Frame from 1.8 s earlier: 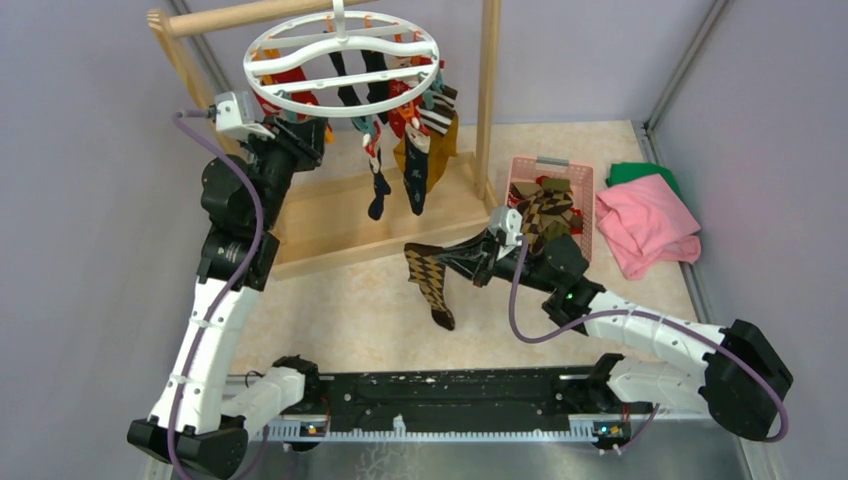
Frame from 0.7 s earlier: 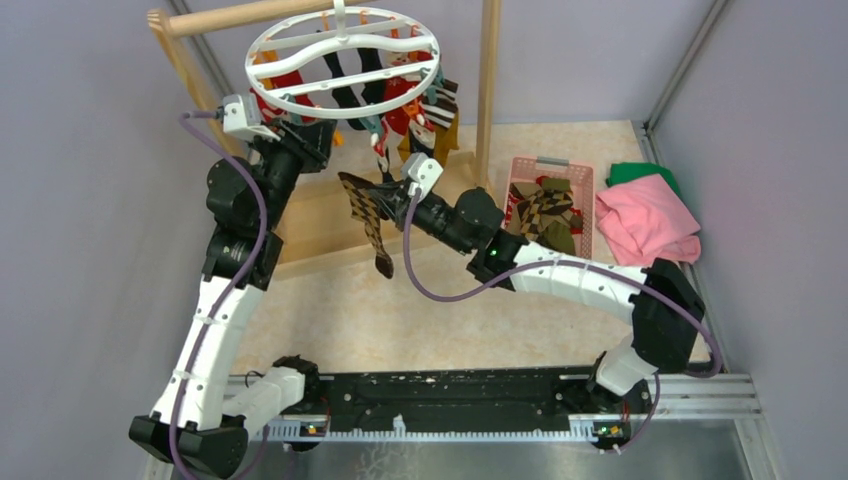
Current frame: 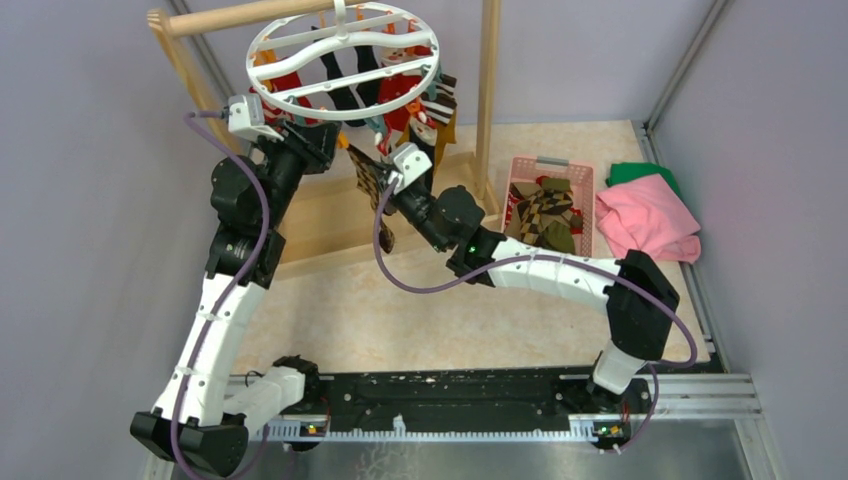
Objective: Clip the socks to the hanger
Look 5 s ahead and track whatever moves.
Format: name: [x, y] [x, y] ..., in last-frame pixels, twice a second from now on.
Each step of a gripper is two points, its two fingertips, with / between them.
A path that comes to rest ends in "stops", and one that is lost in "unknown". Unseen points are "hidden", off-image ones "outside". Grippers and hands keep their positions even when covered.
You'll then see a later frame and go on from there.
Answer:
robot's left gripper: [328, 121]/[336, 120] [332, 124]/[339, 123] [332, 125]/[339, 123] [332, 125]/[339, 123] [332, 125]/[339, 123] [332, 125]/[339, 123] [332, 127]/[338, 124] [333, 128]/[340, 125] [331, 131]/[346, 126] [316, 150]/[344, 146] [315, 167]/[341, 175]
robot's right gripper: [366, 163]/[368, 162] [359, 160]/[360, 159] [357, 161]/[358, 160] [349, 169]/[350, 168] [349, 162]/[350, 161] [345, 162]/[346, 161] [348, 161]/[349, 160] [348, 160]/[349, 159] [348, 159]/[349, 158] [352, 164]/[358, 159] [386, 186]/[415, 158]

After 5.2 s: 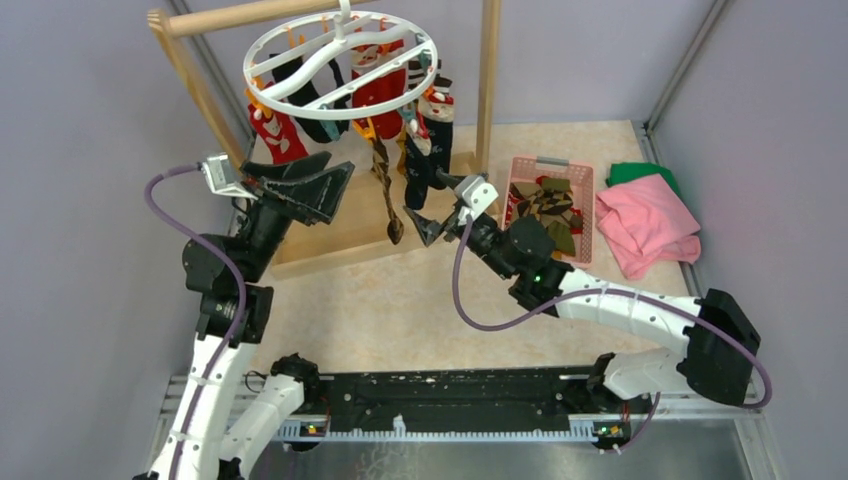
brown argyle sock: [386, 187] [379, 187] stops
brown argyle sock: [546, 207] [546, 207] [546, 207] [546, 207] [546, 207] [546, 207] [546, 205] [544, 198] [513, 208] [469, 233] [452, 242]
robot's left gripper: [326, 151]/[348, 161] [327, 150]/[345, 168] [334, 153]/[350, 171] [337, 152]/[353, 170] [358, 187]/[380, 207] [345, 213]/[376, 227] [338, 214]/[371, 226] [344, 216]/[375, 230] [380, 232]/[396, 255] [428, 273]/[431, 311] [439, 264]/[456, 290]
robot's right gripper: [405, 204]/[437, 173] [440, 228]/[469, 203] [464, 220]/[495, 202] [482, 215]/[512, 202] [499, 205]/[530, 198] [533, 202]/[549, 207] [534, 213]/[537, 214] [560, 177]/[561, 177] [519, 192]/[520, 192] [478, 219]/[479, 219] [458, 229]/[459, 229]

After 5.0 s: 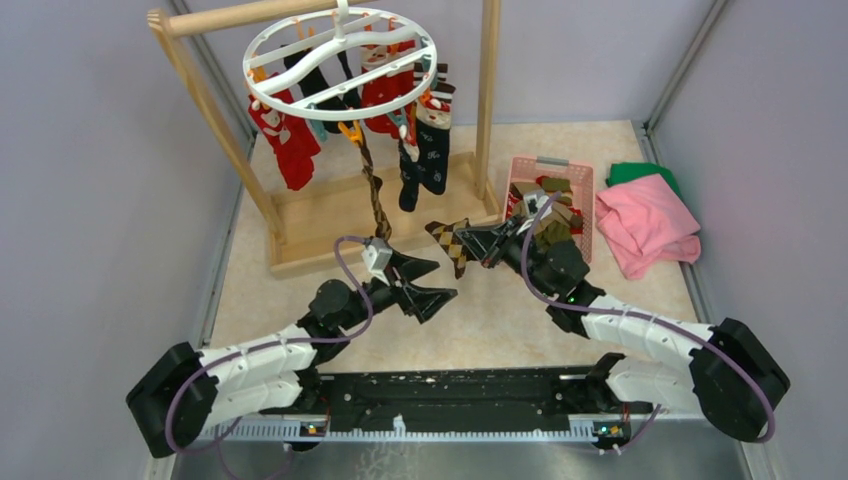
brown argyle sock: [452, 243] [449, 243] [447, 241] [441, 249] [431, 264] [427, 272] [428, 274] [427, 285] [434, 286] [433, 295] [433, 296]
robot's left gripper: [439, 264]/[456, 289] [443, 252]/[463, 264] [452, 249]/[463, 254] [449, 246]/[449, 246] [424, 250]/[424, 250] [428, 255]/[428, 255] [426, 257]/[426, 257] [408, 262]/[419, 279] [402, 268]/[415, 305] [425, 262]/[433, 298] [437, 265]/[442, 289]
robot's right gripper: [458, 229]/[459, 229] [455, 230]/[455, 230] [456, 229]/[456, 229] [452, 233]/[459, 228] [451, 278]/[463, 247] [439, 296]/[448, 263] [448, 272]/[449, 270] [450, 272]/[450, 271] [455, 264]/[456, 263] [444, 280]/[445, 279] [444, 282]/[445, 280]

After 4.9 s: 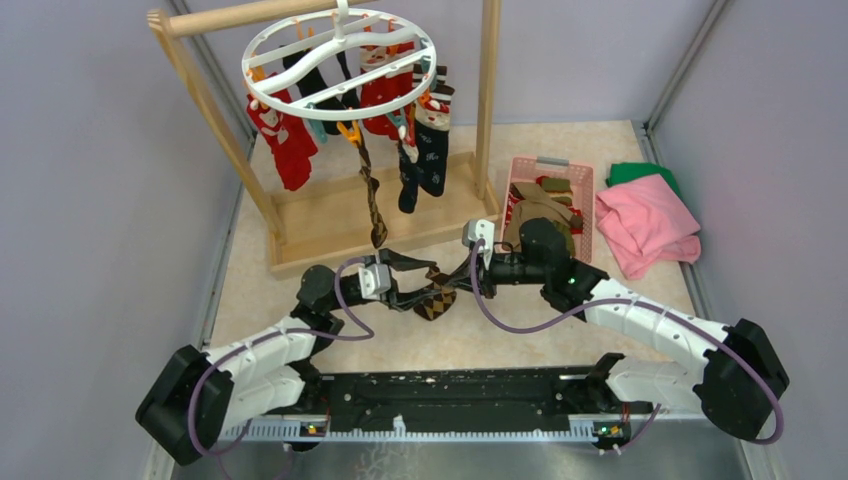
brown argyle sock: [433, 296] [432, 296] [430, 297] [422, 296] [429, 294] [415, 271] [421, 274] [416, 280] [409, 286] [402, 292] [395, 294]
robot's left gripper: [436, 264]/[442, 289] [441, 274]/[441, 274] [426, 266]/[426, 266] [425, 261]/[425, 261] [425, 257]/[425, 257] [413, 242]/[413, 242] [423, 246]/[423, 246] [406, 249]/[406, 249] [402, 257]/[402, 257] [389, 265]/[389, 265] [372, 265]/[372, 265]
robot's right gripper: [444, 282]/[445, 280] [444, 282]/[444, 281] [446, 281]/[453, 255] [443, 257]/[444, 256] [448, 247]/[453, 239] [457, 258]/[466, 238] [435, 279]/[444, 257] [435, 281]/[443, 256] [431, 285]/[440, 259] [398, 216]/[412, 194] [356, 189]/[368, 177]

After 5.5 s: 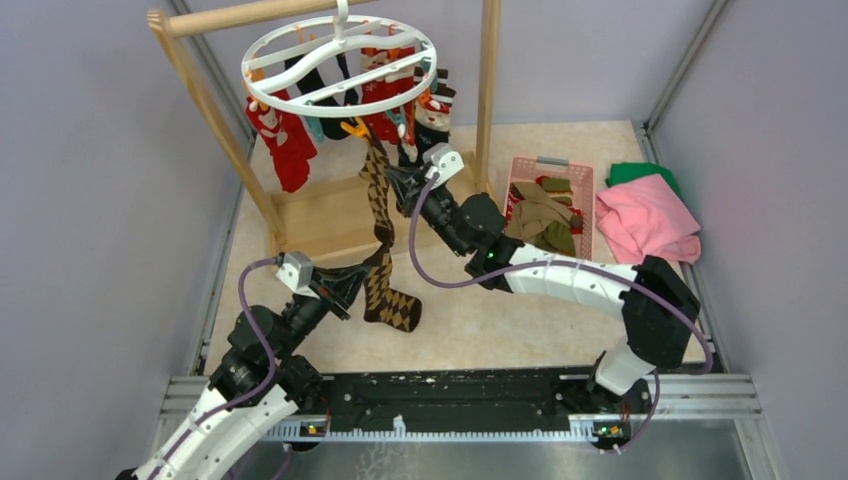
brown argyle sock: [378, 187] [438, 151] [475, 138] [477, 133] [460, 137] [462, 140] [481, 126] [488, 117] [477, 121] [474, 122] [407, 152]
white round clip hanger: [339, 66] [350, 65] [354, 66] [354, 67] [354, 66] [354, 67] [355, 66] [355, 66] [354, 68] [359, 65] [346, 66]
robot's left gripper: [370, 265]/[370, 265] [373, 267]/[373, 267] [386, 273]/[386, 273] [392, 275]/[392, 275] [393, 275]/[393, 275] [394, 275]/[394, 275] stops
robot's right gripper: [384, 167]/[385, 167] [451, 129]/[452, 129] [486, 104]/[487, 103] [477, 105]/[478, 104] [469, 120]/[475, 118] [471, 121]/[473, 121] [493, 109]/[494, 108] [500, 81]/[501, 81] [489, 100]/[490, 100] stops

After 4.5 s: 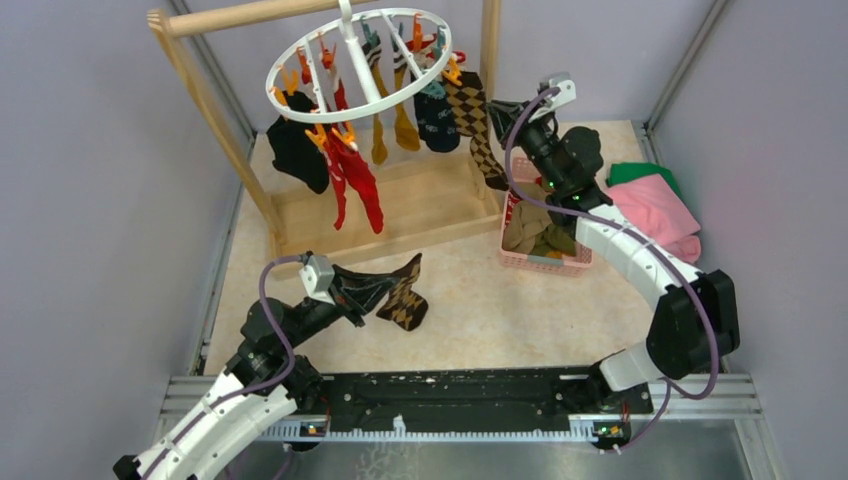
brown argyle sock: [474, 122] [406, 152] [431, 169] [405, 166] [430, 161] [419, 154] [433, 149] [431, 146] stops
brown argyle sock: [403, 297] [403, 297] [403, 295] [402, 286] [398, 271] [394, 260] [395, 256] [395, 256] [398, 257] [403, 259] [409, 257]
robot's left gripper: [399, 276]/[399, 276] [400, 276]/[400, 276] [399, 272]/[399, 272] [394, 257]/[394, 257] [387, 243]/[387, 243] [383, 232]/[383, 232] [385, 228]/[385, 228] [385, 226]/[385, 226] [387, 225]/[387, 225] [383, 224]/[394, 227] [359, 202]/[389, 221]
robot's right gripper: [488, 103]/[492, 101] [490, 106]/[496, 103] [455, 144]/[468, 128] [422, 208]/[431, 179] [394, 271]/[399, 243] [384, 252]/[399, 231] [382, 246]/[397, 232] [376, 242]/[394, 226] [387, 231]/[389, 230] [394, 234]/[395, 233] [422, 223]/[423, 222]

